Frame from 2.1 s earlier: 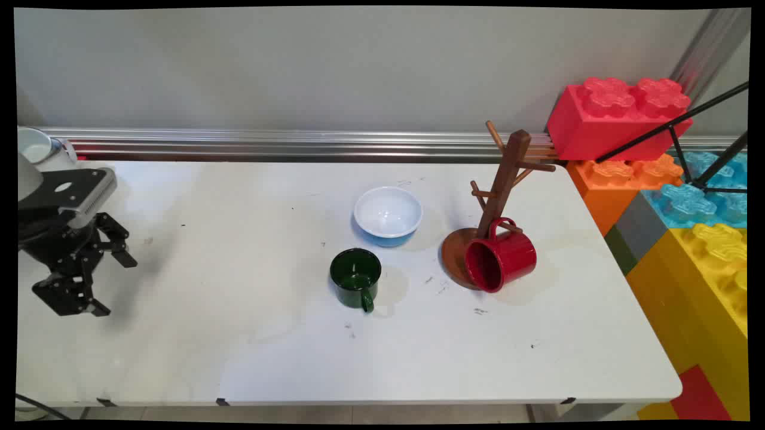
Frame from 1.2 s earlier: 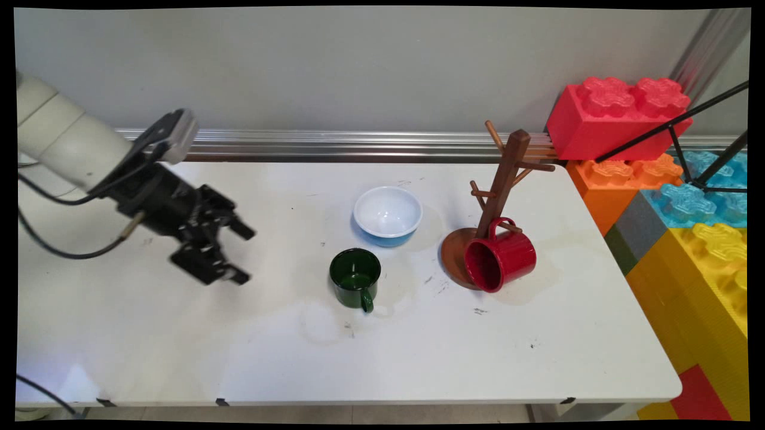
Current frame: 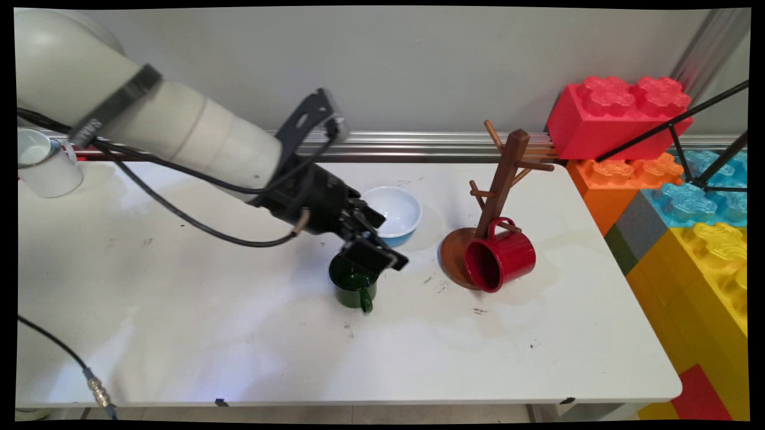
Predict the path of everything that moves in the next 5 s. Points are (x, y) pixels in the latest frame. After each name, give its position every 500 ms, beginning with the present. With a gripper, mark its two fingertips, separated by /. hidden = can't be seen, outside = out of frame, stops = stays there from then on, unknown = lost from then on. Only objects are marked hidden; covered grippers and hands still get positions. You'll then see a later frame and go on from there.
gripper: (405, 263)/(384, 221) (450, 277)/(420, 237) (470, 291)/(440, 253) (483, 297)/(456, 260) (499, 297)/(471, 260) (515, 297)/(484, 260) (525, 293)/(494, 258) (530, 288)/(499, 255) (529, 284)/(500, 255) (528, 280)/(501, 254) (521, 274)/(504, 258)

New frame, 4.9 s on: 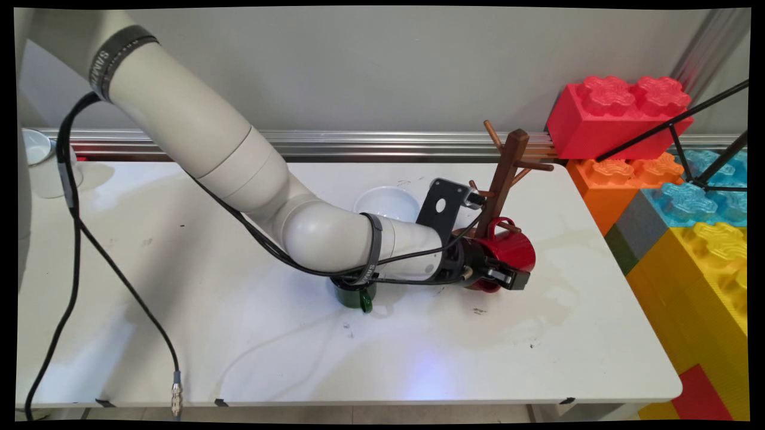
red mug: (501, 259) (497, 257) (493, 257) (506, 258) (519, 259) (529, 261) (529, 266) (528, 271) (520, 272) (504, 261) (495, 253)
gripper: (525, 276)/(503, 256) (513, 270)/(507, 263) (509, 270)/(503, 263) (522, 272)/(516, 264) (534, 273)/(528, 266) (544, 276)/(538, 269) (543, 282)/(537, 275) (542, 288)/(537, 281) (534, 291)/(530, 284) (519, 280)/(515, 273) (510, 270)/(506, 264)

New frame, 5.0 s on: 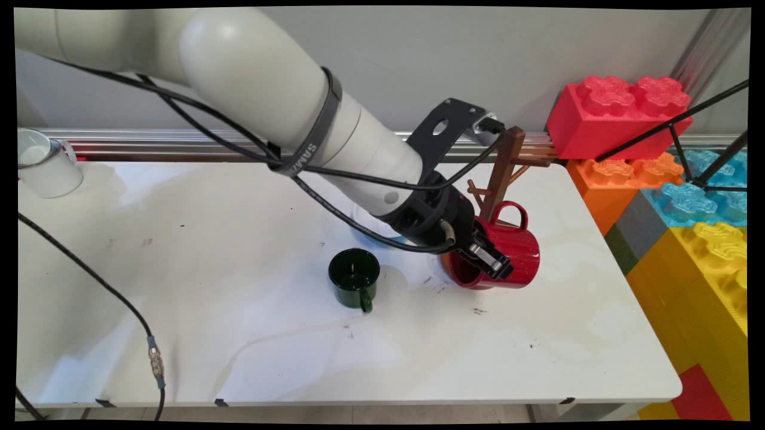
red mug: (495, 253) (487, 257) (479, 259) (471, 261) (454, 276) (438, 286) (430, 287) (425, 286) (416, 294) stops
gripper: (510, 270)/(506, 264) (501, 275)/(497, 268) (493, 279)/(489, 271) (485, 282)/(481, 274) (470, 299)/(465, 291) (459, 307)/(453, 300) (453, 305)/(446, 298) (446, 304)/(439, 298) (434, 314)/(428, 308) (432, 320)/(425, 312) (436, 329)/(416, 302)

